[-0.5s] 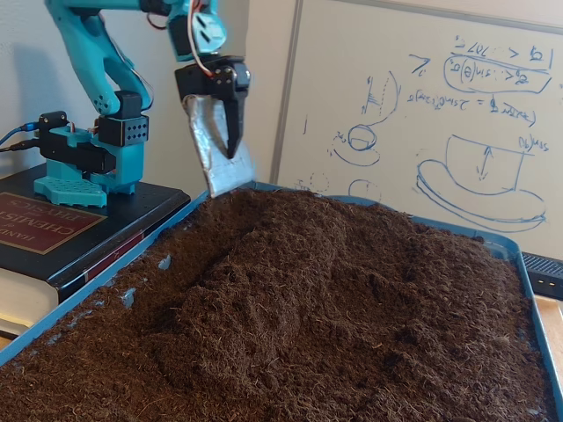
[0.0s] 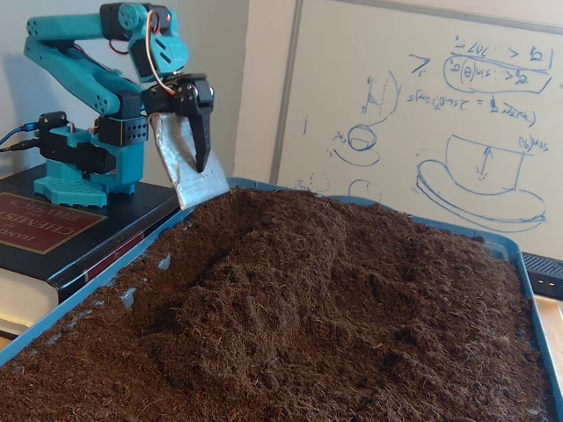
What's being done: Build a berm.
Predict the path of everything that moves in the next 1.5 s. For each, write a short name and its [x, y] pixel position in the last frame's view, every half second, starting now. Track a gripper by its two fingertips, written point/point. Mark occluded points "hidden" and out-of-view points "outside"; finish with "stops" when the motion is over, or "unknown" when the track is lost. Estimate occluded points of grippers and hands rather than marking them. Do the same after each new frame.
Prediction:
silver foil scraper: [187, 159] [176, 186] [175, 197] [174, 201]
black robot gripper: [200, 172]/[194, 174] [189, 196]/[183, 198] [188, 208]/[182, 209] [187, 212]/[181, 214]

